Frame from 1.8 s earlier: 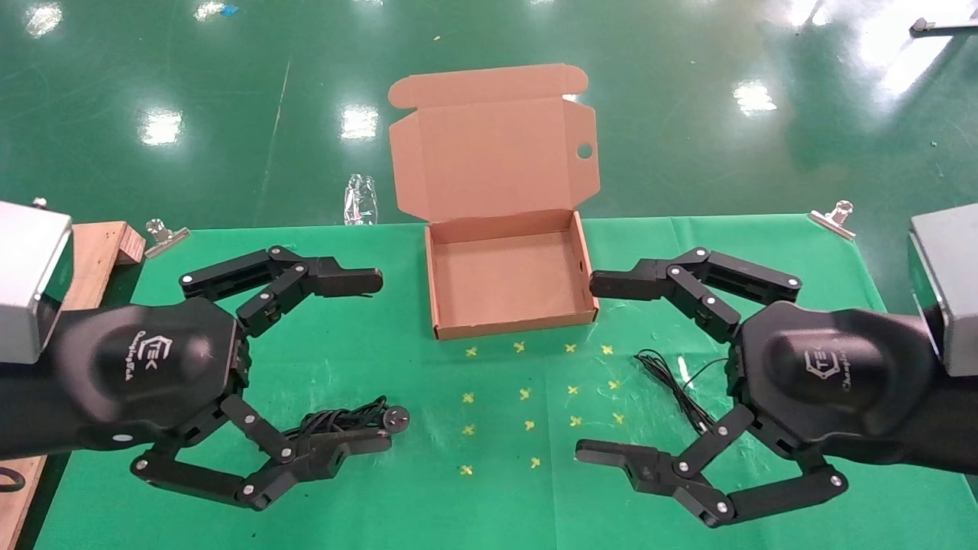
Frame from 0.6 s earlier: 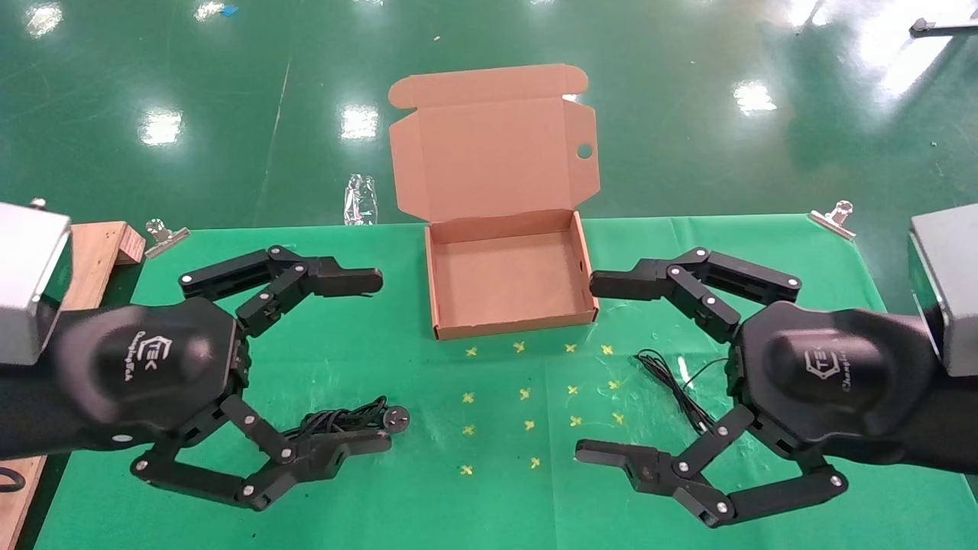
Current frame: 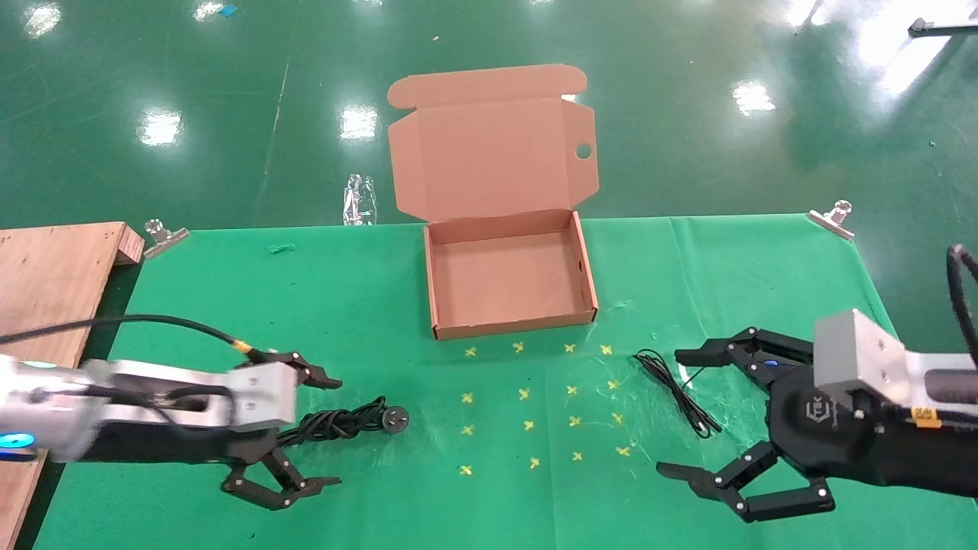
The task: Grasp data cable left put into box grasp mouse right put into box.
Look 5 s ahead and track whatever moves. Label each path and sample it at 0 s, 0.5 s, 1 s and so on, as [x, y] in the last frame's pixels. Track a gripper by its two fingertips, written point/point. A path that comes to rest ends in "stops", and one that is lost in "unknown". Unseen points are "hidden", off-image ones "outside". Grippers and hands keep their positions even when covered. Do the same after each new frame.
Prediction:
black bundled data cable: [338, 423] [338, 423] [338, 423] [338, 423] [338, 423] [338, 422] [338, 421] [377, 388] [442, 334] [507, 280] [529, 268]
black wired mouse: [789, 367] [789, 367] [789, 367] hidden hidden hidden hidden hidden hidden [763, 313] [718, 290]
robot's left gripper: [335, 469]/[340, 395] [337, 461]/[337, 399] [335, 450]/[332, 391] [335, 449]/[332, 390] [335, 449]/[332, 390] [335, 449]/[332, 390] [337, 444]/[334, 396] [340, 433]/[338, 407] [340, 414]/[339, 398] [438, 310]/[436, 294] [514, 285]/[513, 270]
robot's right gripper: [675, 452]/[686, 363] [680, 450]/[693, 362] [704, 468]/[718, 391] [701, 428]/[723, 373] [674, 407]/[698, 360] [676, 406]/[699, 360] [675, 403]/[695, 364] [676, 395]/[687, 372] [684, 372]/[688, 365] [741, 270]/[744, 266] [785, 218]/[789, 214]

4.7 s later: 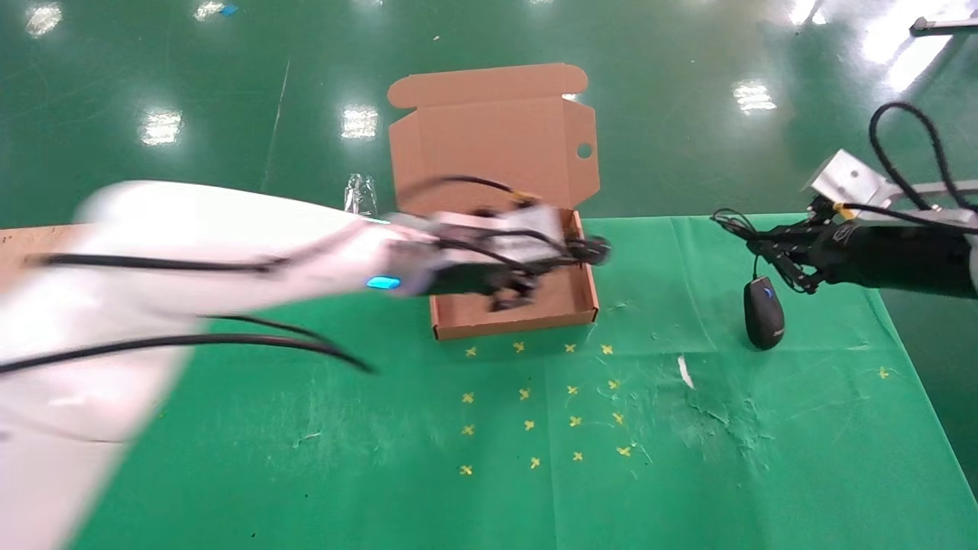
black bundled data cable: [533, 258] [526, 275] [518, 291] [512, 304] stops
black wired mouse: [763, 313] [688, 274] [614, 236] [516, 211] [470, 259] [486, 249] stops
robot's left gripper: [490, 286]/[488, 270] [514, 288]/[513, 274] [477, 260]/[473, 239] [329, 218]/[308, 183] [321, 223]/[294, 177] [320, 224]/[291, 176] [322, 225]/[293, 176] [322, 225]/[293, 176] [322, 225]/[293, 177] [339, 268]/[309, 223] [381, 326]/[352, 283]
robot's right gripper: [763, 244]/[767, 240] [784, 198]/[788, 193] [710, 163]/[713, 158] [542, 160]/[544, 155] [513, 227]/[515, 223] [530, 243]/[533, 237] [525, 247]/[535, 228] [523, 266]/[546, 226] [535, 283]/[564, 227] [560, 317]/[585, 241] [602, 398]/[613, 283]

